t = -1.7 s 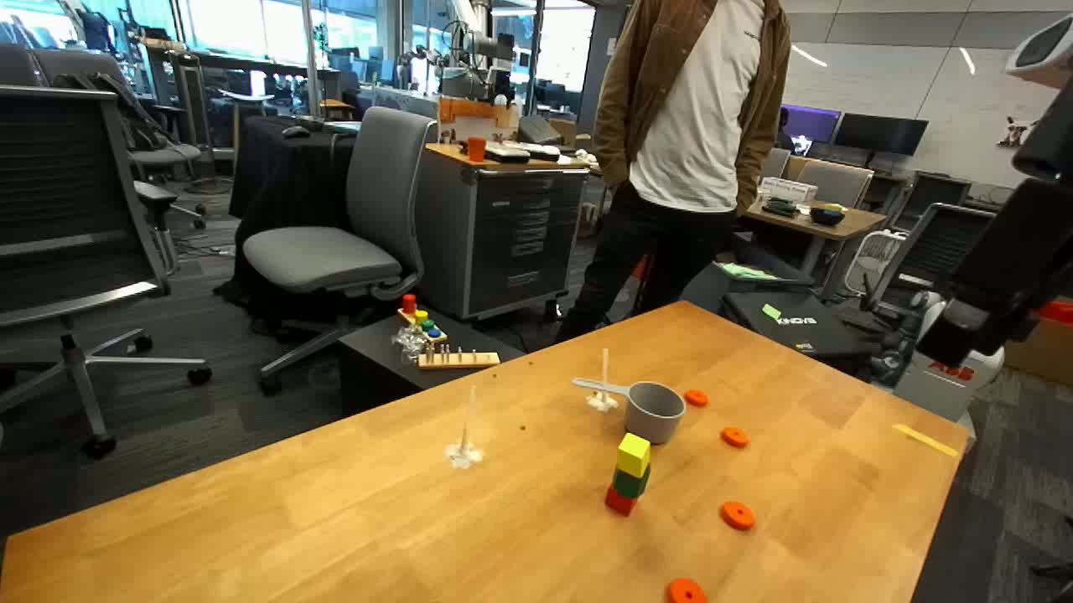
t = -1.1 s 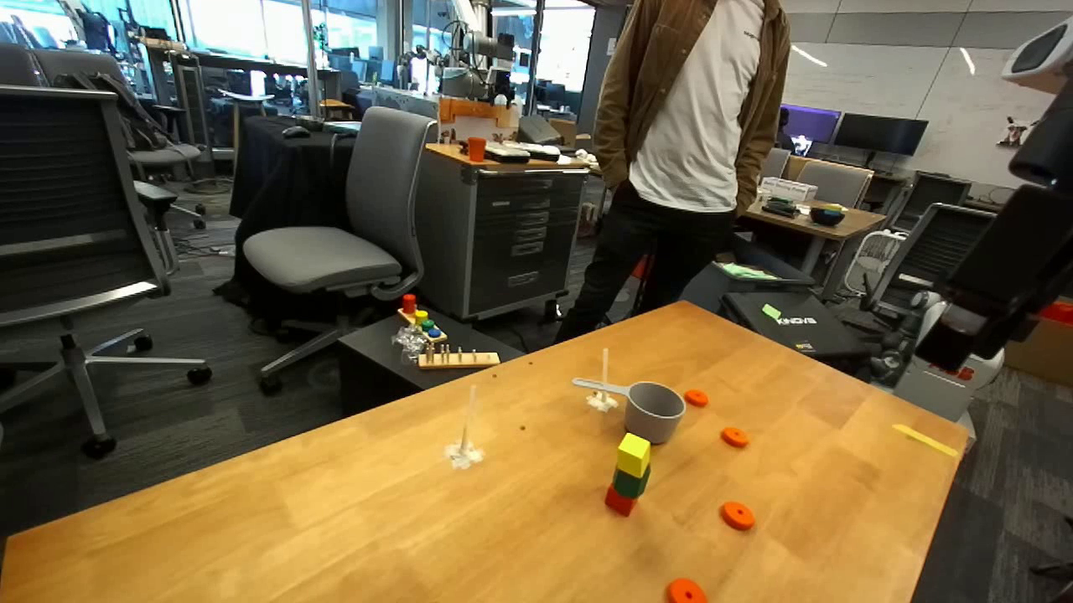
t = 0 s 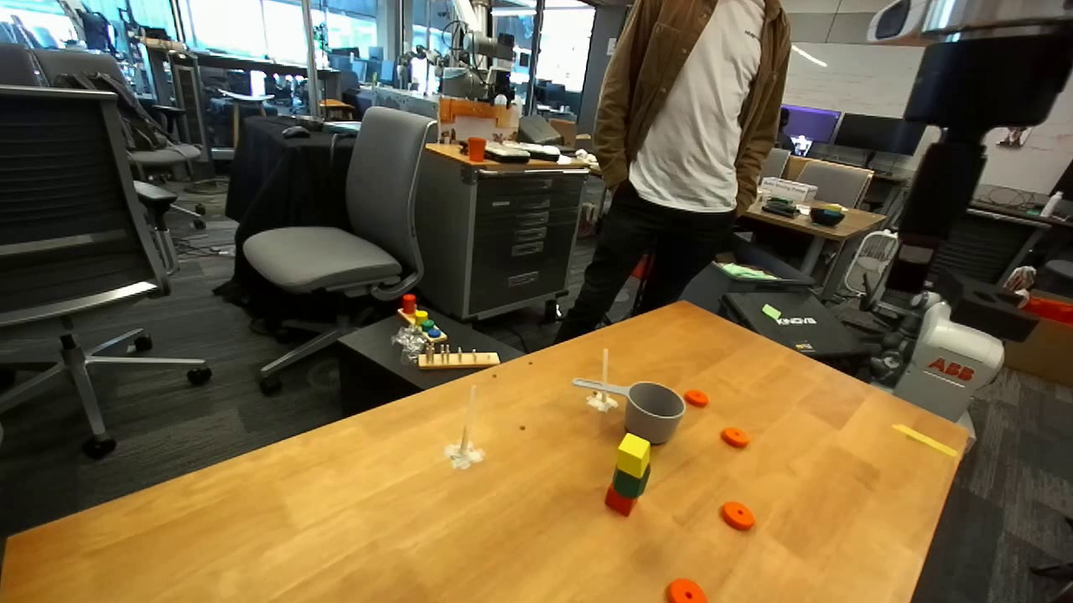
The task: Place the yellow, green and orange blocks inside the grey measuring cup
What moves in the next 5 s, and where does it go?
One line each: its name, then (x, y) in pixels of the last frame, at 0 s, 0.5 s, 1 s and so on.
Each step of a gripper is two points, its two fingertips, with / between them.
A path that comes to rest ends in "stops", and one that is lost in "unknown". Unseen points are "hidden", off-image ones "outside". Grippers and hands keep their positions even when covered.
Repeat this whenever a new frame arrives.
yellow cube block: (634, 454) (634, 454) (634, 454) (634, 454) (634, 454) (634, 454) (634, 454) (634, 454) (631, 455) (627, 455) (624, 433)
gripper: (914, 260)/(902, 289) (810, 263)/(787, 290) (740, 298)/(713, 327) (708, 330)/(679, 363) (706, 344)/(678, 378) (701, 396)/(675, 436) (686, 418)/(664, 461) (655, 434)/(633, 481) (639, 444)/(626, 474) (636, 442)/(627, 461) (630, 424)/(620, 442)

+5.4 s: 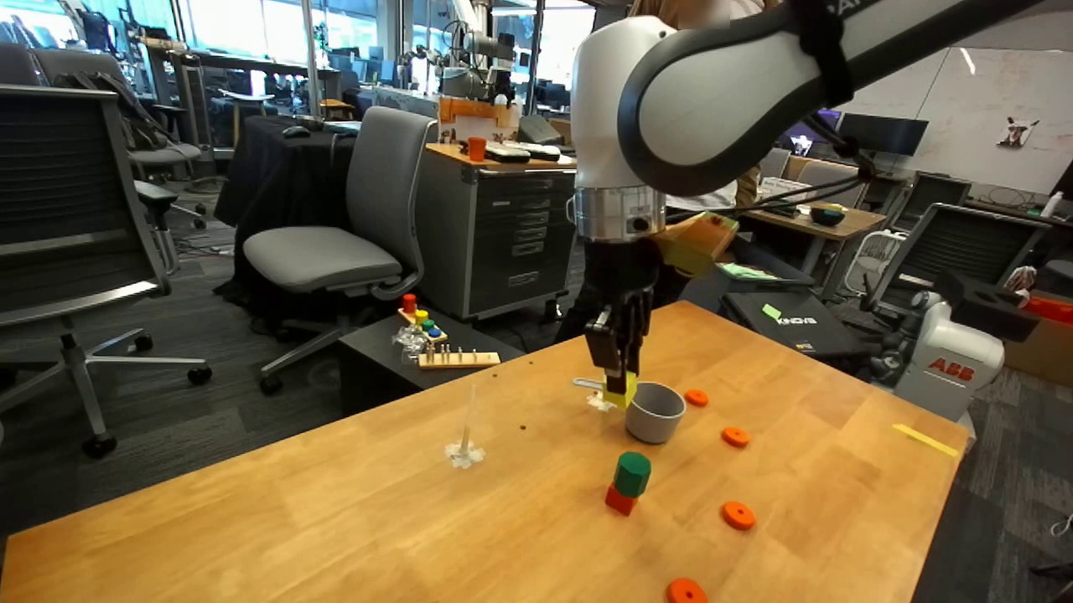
yellow cube block: (620, 389) (669, 343) (684, 346) (680, 365) (670, 387) (660, 409) (659, 410) (659, 410) hidden hidden (659, 410)
gripper: (629, 376)/(618, 391) (681, 325)/(669, 336) (696, 338)/(684, 348) (698, 346)/(685, 356) (692, 336)/(668, 353) (681, 343)/(649, 365) (661, 404)/(632, 440) (677, 412)/(650, 449) (693, 432)/(678, 477) (696, 423)/(688, 472) (649, 421)/(636, 468)

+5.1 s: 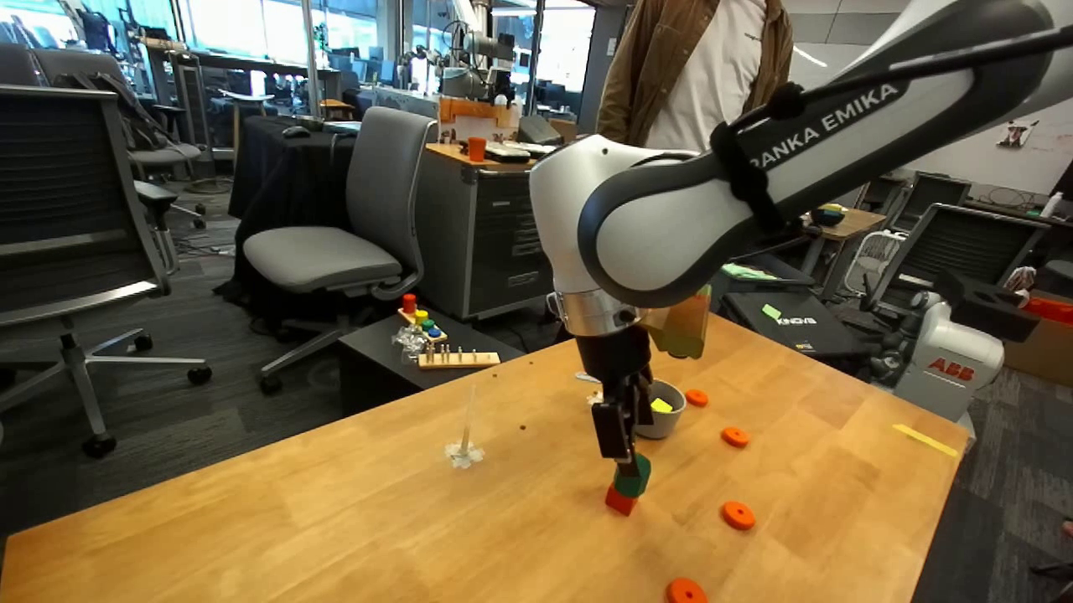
green cylinder block: (632, 474) (632, 474) (631, 445) (629, 415) (638, 378) (654, 336) (656, 381) (647, 407) (647, 407) hidden hidden
gripper: (646, 423)/(633, 471) (641, 439)/(628, 486) (641, 451)/(633, 473) (642, 430)/(631, 448) (644, 345)/(631, 359) (667, 324)/(652, 335) (687, 327)/(661, 345) (689, 330)/(655, 354) (663, 386)/(633, 423) (674, 420)/(646, 460) (671, 446)/(643, 488)

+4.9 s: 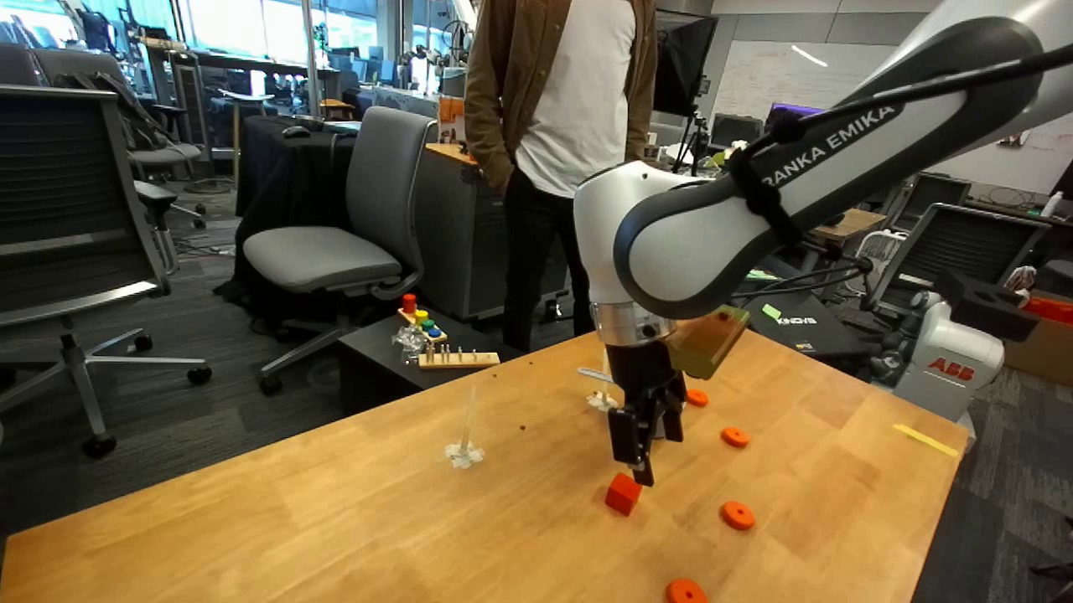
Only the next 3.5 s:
orange cube block: (624, 494) (624, 494) (624, 491) (626, 467) (626, 438) (630, 383) (657, 354) (674, 352)
gripper: (674, 441)/(647, 482) (656, 455)/(629, 499) (635, 471)/(617, 502) (632, 456)/(621, 472) (632, 424)/(620, 438) (634, 361)/(621, 372) (666, 339)/(653, 348) (695, 334)/(675, 346)

